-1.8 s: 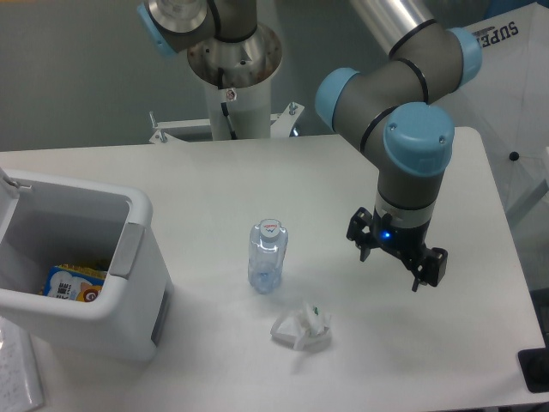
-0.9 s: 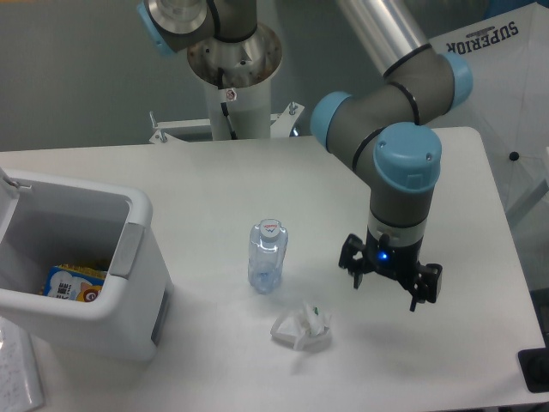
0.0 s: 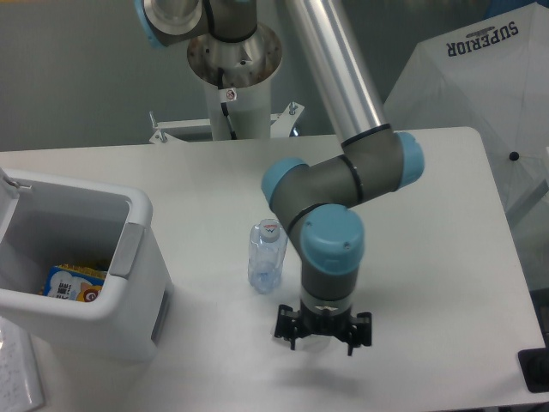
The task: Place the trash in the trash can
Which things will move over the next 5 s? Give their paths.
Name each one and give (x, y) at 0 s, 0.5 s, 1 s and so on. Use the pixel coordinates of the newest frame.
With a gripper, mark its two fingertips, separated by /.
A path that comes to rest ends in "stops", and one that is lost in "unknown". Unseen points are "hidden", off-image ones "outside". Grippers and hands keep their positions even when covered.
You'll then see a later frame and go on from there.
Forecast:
crumpled white wrapper: (302, 328) (302, 328) (307, 333) (294, 343) (281, 353) (221, 329) (137, 282) (60, 239) (74, 259) (99, 288) (99, 288)
gripper: (347, 355)/(294, 350) (344, 333)/(295, 328) (328, 332)/(317, 331) (321, 340)/(321, 340) (312, 351)/(312, 351) (259, 326)/(259, 326) (164, 270)/(164, 270) (95, 231)/(95, 231) (131, 247)/(64, 213) (150, 260)/(79, 225) (280, 247)/(210, 239)

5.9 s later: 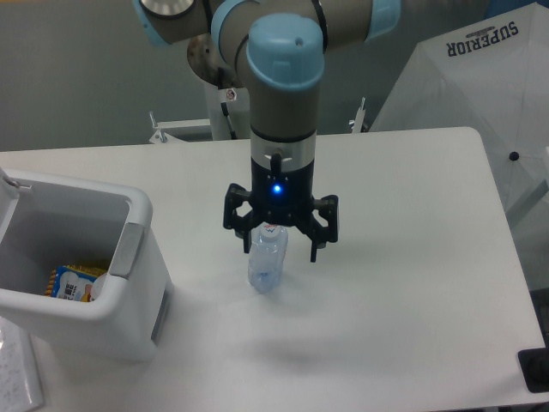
clear plastic bottle: (267, 256) (267, 256) (267, 256) (266, 256) (264, 257) (262, 258) (262, 273) (250, 277) (187, 234) (101, 186) (53, 184)
gripper: (312, 259)/(252, 252) (322, 240)/(266, 230) (313, 242)/(260, 231) (298, 243)/(252, 232) (287, 242)/(256, 234) (270, 239)/(263, 237) (271, 243)/(268, 243) (274, 239)/(270, 238) (222, 170)/(217, 169) (117, 103)/(113, 101) (71, 114)/(66, 112)

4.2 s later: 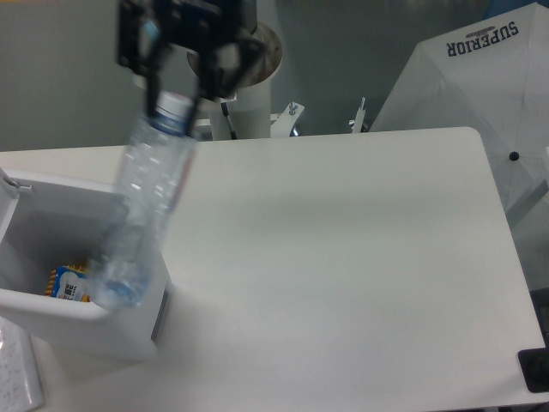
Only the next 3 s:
clear plastic bottle: (143, 202) (67, 174) (41, 192) (37, 224) (47, 246) (88, 264) (88, 264)
gripper: (183, 127)/(178, 125) (90, 105)/(86, 103) (61, 132)/(57, 129) (50, 174)/(45, 171) (58, 206)/(22, 177) (66, 205)/(10, 167) (295, 251)/(227, 238)

